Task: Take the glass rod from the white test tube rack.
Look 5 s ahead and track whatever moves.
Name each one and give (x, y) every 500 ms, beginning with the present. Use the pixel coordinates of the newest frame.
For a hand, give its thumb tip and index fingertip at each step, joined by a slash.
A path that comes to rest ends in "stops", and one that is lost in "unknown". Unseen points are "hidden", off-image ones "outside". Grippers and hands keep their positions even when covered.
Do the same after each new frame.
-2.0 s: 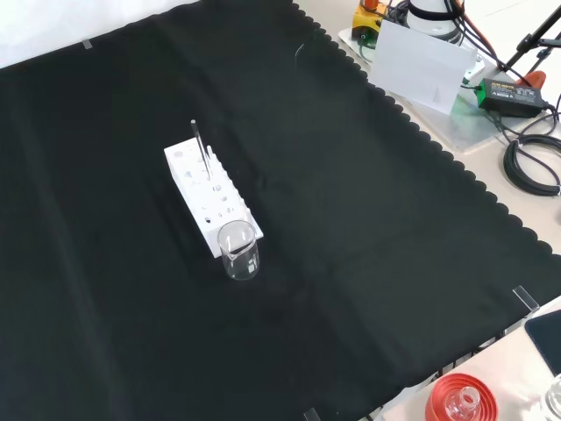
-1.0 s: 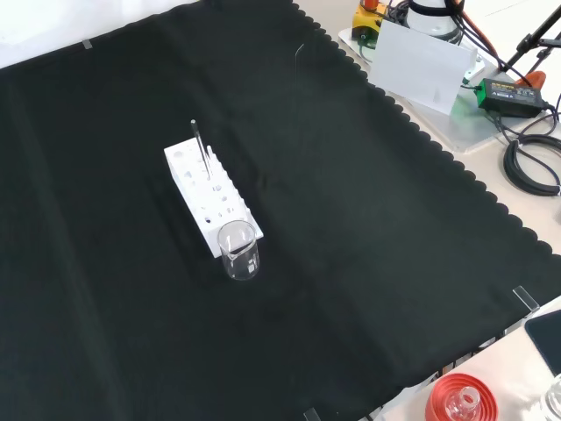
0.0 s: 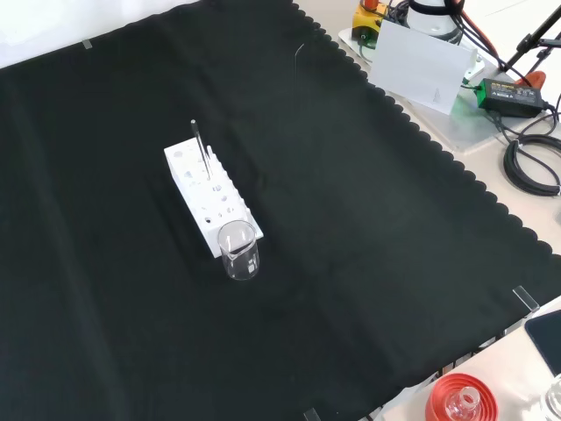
white and black robot hand: outside outside outside outside outside outside outside outside (237, 54)/(165, 63) (230, 72)/(161, 84) (223, 89)/(157, 105)

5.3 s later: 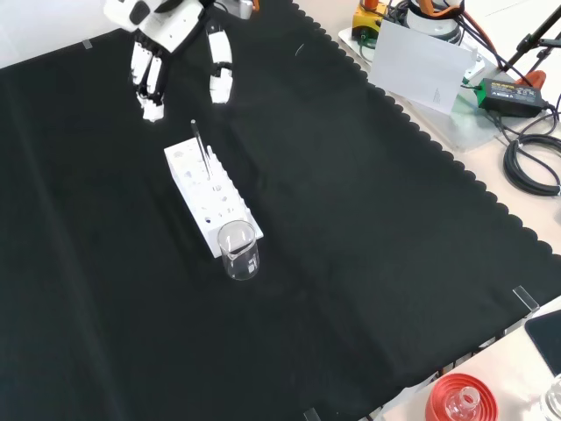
glass rod: (204, 163) (204, 163) (204, 163) (204, 163) (204, 163) (204, 163) (207, 162) (209, 158) (209, 151) (210, 139) (210, 126)
white and black robot hand: (219, 100)/(154, 118) (222, 108)/(158, 127) (225, 113)/(162, 133) (229, 118)/(167, 138) (233, 125)/(175, 144) (234, 130)/(182, 147) (229, 135)/(191, 149) (222, 132)/(197, 142) (216, 125)/(202, 129) (216, 112)/(204, 114) (217, 97)/(205, 99)

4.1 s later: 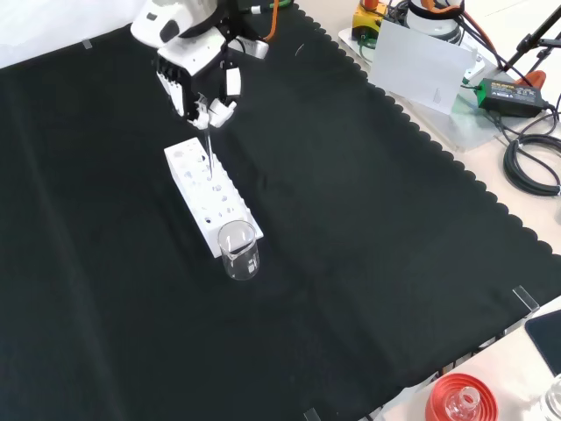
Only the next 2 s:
glass rod: (209, 150) (210, 137) (210, 124) (212, 107) (213, 91)
white and black robot hand: (215, 124)/(202, 126) (216, 109)/(204, 111) (218, 94)/(205, 96) (221, 71)/(208, 72) (224, 47)/(211, 47)

